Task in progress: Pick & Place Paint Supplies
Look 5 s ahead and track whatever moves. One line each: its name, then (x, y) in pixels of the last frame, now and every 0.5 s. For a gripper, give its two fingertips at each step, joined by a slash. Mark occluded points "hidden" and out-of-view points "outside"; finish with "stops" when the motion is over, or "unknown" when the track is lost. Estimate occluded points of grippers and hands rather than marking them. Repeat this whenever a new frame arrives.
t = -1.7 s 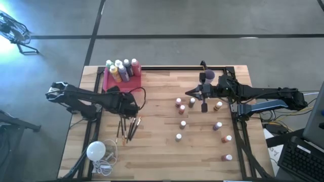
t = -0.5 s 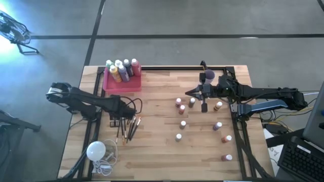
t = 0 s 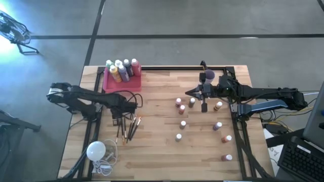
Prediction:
robot's left gripper: (117, 110)/(117, 115) (116, 111)/(116, 115) (115, 112)/(115, 115) (115, 113)/(115, 114) (120, 108)/(120, 108) (125, 108)/(126, 110) (124, 108)/(124, 113) (123, 111)/(124, 115) (123, 114)/(123, 114) (125, 109)/(125, 109) (129, 104)/(129, 104)

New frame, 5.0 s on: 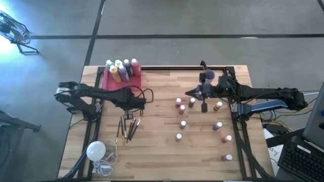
black-handled paintbrush: (130, 115) (130, 115) (130, 113) (131, 109) (132, 107) (133, 107) (134, 106) (145, 102) (159, 98) (165, 96) (166, 95)
robot's left gripper: (129, 104)/(129, 104) (131, 103)/(131, 104) (124, 101)/(125, 106) (119, 101)/(120, 105) (120, 102)/(121, 106) (122, 105)/(122, 106) (121, 106)/(121, 106) (134, 111)/(134, 111) (155, 106)/(155, 107) (158, 105)/(158, 105) (160, 106)/(160, 106)
robot's right gripper: (185, 94)/(185, 94) (185, 89)/(185, 89) (185, 89)/(185, 89) (185, 90)/(185, 90) (185, 90)/(185, 90) (185, 90)/(185, 90) (185, 90)/(185, 90) (185, 105)/(185, 105) (182, 103)/(182, 103) (175, 104)/(176, 102) (168, 105)/(168, 104)

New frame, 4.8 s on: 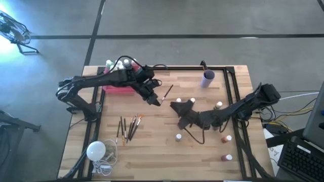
black-handled paintbrush: (166, 95) (167, 95) (167, 96) (168, 95) (173, 89) (181, 80) (204, 68) (207, 63) (208, 66) (208, 69) (208, 71)
robot's left gripper: (160, 105)/(160, 105) (161, 106)/(161, 106) (162, 107)/(162, 107) (162, 107)/(162, 107) (162, 107)/(162, 108) (155, 97)/(156, 102) (154, 87)/(156, 91) (155, 88)/(157, 93) (154, 92)/(156, 96) stops
robot's right gripper: (171, 105)/(171, 103) (166, 104)/(165, 103) (166, 101)/(165, 100) (165, 101)/(165, 101) (166, 98)/(166, 98) (178, 83)/(178, 83) (199, 64)/(199, 64) (207, 59)/(208, 58) (208, 63)/(208, 63) (207, 67)/(207, 67) (207, 70)/(207, 70)

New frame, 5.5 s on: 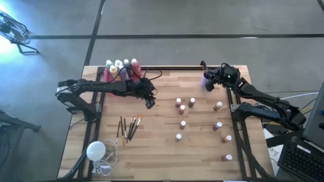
robot's left gripper: (153, 94)/(155, 98) (153, 94)/(155, 98) (153, 94)/(156, 98) (151, 99)/(153, 104) (144, 107)/(147, 112) (136, 112)/(140, 116) (139, 110)/(143, 114) (139, 112)/(143, 115) (140, 114)/(144, 117) (141, 115)/(143, 117) (144, 116)/(144, 116)
robot's right gripper: (207, 73)/(207, 73) (207, 75)/(208, 75) (206, 74)/(209, 72) (204, 67)/(208, 64) (196, 76)/(197, 74) (186, 82)/(186, 81) stops

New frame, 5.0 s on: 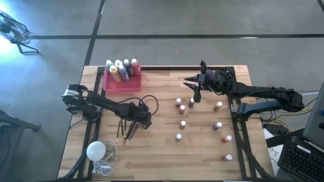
thin orange-tipped paintbrush: (136, 128) (146, 113) (155, 104) (162, 104) (164, 104) (165, 104) (165, 104) (165, 103) (169, 95) (183, 84) (199, 71)
robot's left gripper: (144, 116)/(144, 116) (153, 109)/(153, 109) (159, 97)/(159, 97) (168, 100)/(168, 101) (168, 101)/(168, 101) (169, 102)/(169, 102) (169, 102)/(169, 102) (167, 100)/(168, 104) (153, 92)/(155, 98) (146, 98)/(148, 104) (147, 98)/(149, 103)
robot's right gripper: (183, 83)/(184, 80) (184, 83)/(184, 82) (182, 92)/(182, 90) (175, 98)/(175, 94) (169, 105)/(167, 99) (166, 109)/(164, 104) (163, 106)/(163, 106) (163, 106)/(163, 105) (166, 96)/(166, 96) (180, 83)/(180, 83) (199, 70)/(199, 70)

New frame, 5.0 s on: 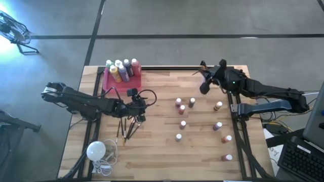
thin orange-tipped paintbrush: (199, 71) (209, 68) (210, 70) (209, 71) (209, 72) (209, 73) stops
robot's left gripper: (147, 98)/(149, 103) (147, 98)/(149, 104) (147, 98)/(149, 104) (147, 99)/(149, 104) (147, 99)/(149, 104) (147, 99)/(149, 104) (147, 99)/(149, 104) (147, 99)/(149, 104) (147, 99)/(149, 104) (145, 99)/(147, 104) (147, 110)/(149, 115)
robot's right gripper: (199, 70)/(199, 70) (208, 65)/(209, 65) (210, 67)/(210, 67) (209, 69)/(209, 69) (208, 70)/(208, 70) (208, 73)/(208, 73) (208, 75)/(209, 74) (207, 74)/(209, 73) (202, 69)/(206, 65) (196, 77)/(197, 75) (189, 85)/(189, 85)

